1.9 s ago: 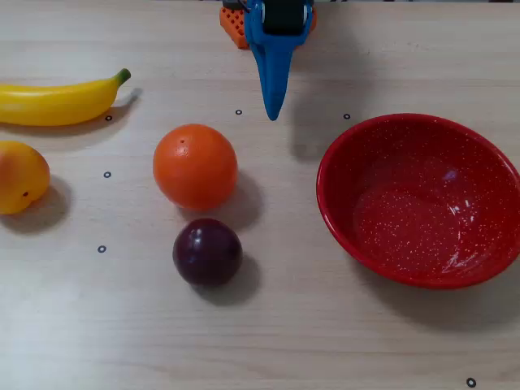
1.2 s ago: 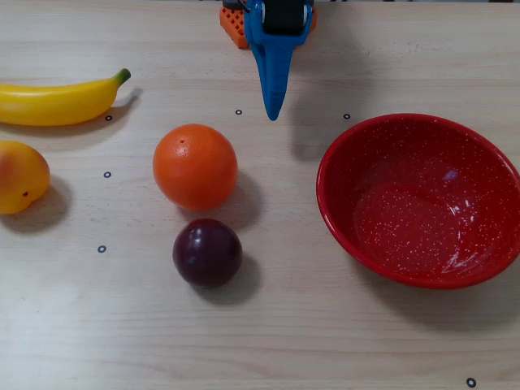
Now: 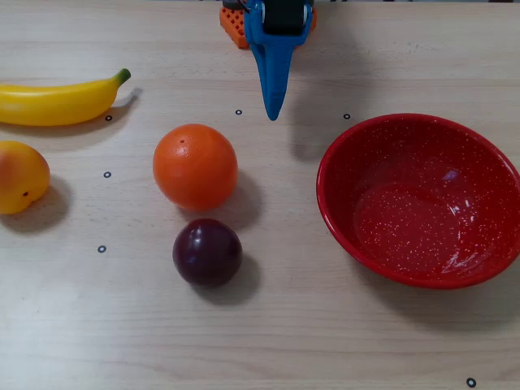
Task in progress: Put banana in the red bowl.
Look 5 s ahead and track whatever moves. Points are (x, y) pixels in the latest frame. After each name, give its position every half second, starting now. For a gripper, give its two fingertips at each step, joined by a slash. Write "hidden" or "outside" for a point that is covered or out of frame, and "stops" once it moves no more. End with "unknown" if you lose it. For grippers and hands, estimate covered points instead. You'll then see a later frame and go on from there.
blue gripper: (273, 119)/(272, 115) (273, 119)/(272, 115) (273, 119)/(272, 115) (273, 119)/(272, 115) (272, 123)/(272, 118) (269, 122)/(268, 117) (234, 105)/(235, 100) (181, 79)/(182, 73) (127, 53)/(129, 46) (90, 52)/(93, 39) (63, 67)/(68, 45)

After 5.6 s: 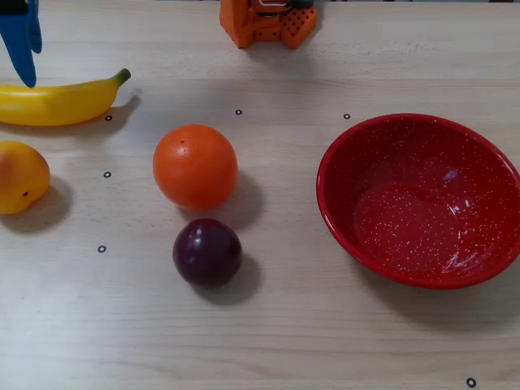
yellow banana: (50, 104) (50, 104) (50, 104) (50, 104) (48, 100) (44, 91) (39, 65) (38, 35) (100, 61) (217, 99) (327, 109)
blue gripper: (31, 86)/(37, 52) (30, 108)/(35, 70) (29, 127)/(33, 85) (34, 134)/(36, 89) (37, 134)/(38, 91) (36, 127)/(38, 90) (30, 101)/(31, 65) (29, 75)/(30, 38) (112, 96)/(98, 56) (264, 117)/(216, 75) (385, 119)/(319, 86)

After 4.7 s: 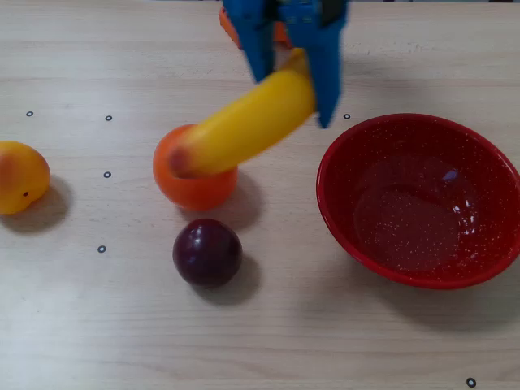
yellow banana: (263, 114) (361, 114) (416, 143) (421, 159) (427, 160) (433, 162) stops
blue gripper: (325, 126)/(263, 83) (417, 122)/(351, 93) (468, 145)/(402, 122) (466, 159)/(403, 139) (470, 165)/(393, 146) (474, 170)/(383, 153) (449, 151)/(388, 142) (417, 127)/(396, 127) (370, 101)/(360, 102) (320, 74)/(313, 76) (284, 64)/(279, 66)

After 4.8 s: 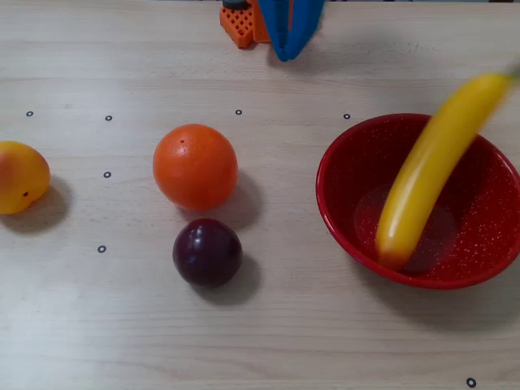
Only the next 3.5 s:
blue gripper: (290, 58)/(284, 60) (275, 73)/(271, 75) (269, 94)/(266, 93) (269, 117)/(268, 113) stops

